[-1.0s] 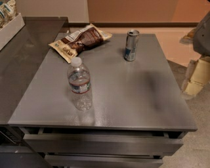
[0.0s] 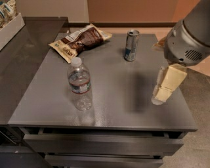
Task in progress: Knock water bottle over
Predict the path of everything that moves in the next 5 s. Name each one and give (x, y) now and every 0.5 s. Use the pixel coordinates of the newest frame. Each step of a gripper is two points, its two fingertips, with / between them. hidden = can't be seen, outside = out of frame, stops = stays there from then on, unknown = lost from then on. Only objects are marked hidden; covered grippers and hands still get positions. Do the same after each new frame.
clear plastic water bottle: (80, 85) (80, 85) (80, 85) (80, 85) (80, 85) (80, 84) (80, 81) (82, 71) (84, 62) (88, 63) (98, 68)
robot gripper: (156, 102)/(154, 48) (131, 104)/(133, 52) (108, 103)/(114, 54) (90, 103)/(99, 54) (79, 104)/(89, 56) (74, 93)/(80, 67) (73, 87)/(77, 68) (74, 77)/(78, 60) (75, 68)/(78, 53) (80, 71)/(84, 56) (92, 75)/(95, 60)

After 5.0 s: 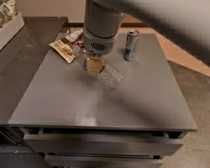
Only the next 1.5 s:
clear plastic water bottle: (98, 68) (106, 67) (109, 69) (110, 70)
robot gripper: (92, 75)/(95, 60) (99, 74)/(101, 59) (102, 76)/(104, 61) (103, 78)/(105, 63)

